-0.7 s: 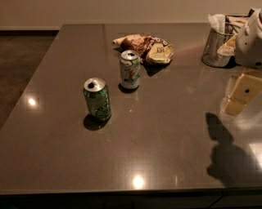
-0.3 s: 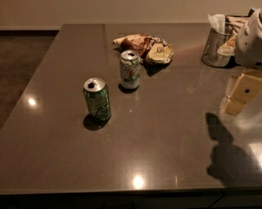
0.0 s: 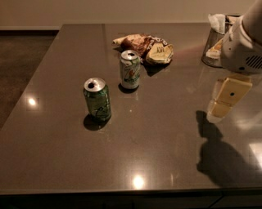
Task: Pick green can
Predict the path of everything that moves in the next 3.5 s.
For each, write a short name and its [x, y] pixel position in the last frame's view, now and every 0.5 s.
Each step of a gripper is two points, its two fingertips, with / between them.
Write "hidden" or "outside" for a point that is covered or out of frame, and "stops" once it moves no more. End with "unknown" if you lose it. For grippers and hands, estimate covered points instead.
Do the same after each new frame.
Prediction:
green can: [98, 100] [98, 100] [98, 100] [98, 100] [98, 100] [98, 100] [99, 97] [100, 93]
robot gripper: [213, 119]/[207, 54] [186, 120]/[184, 58] [158, 124]/[159, 63] [131, 127]/[134, 69] [108, 125]/[115, 72] [96, 120]/[104, 75] [92, 109]/[99, 78] [93, 100]/[98, 80]

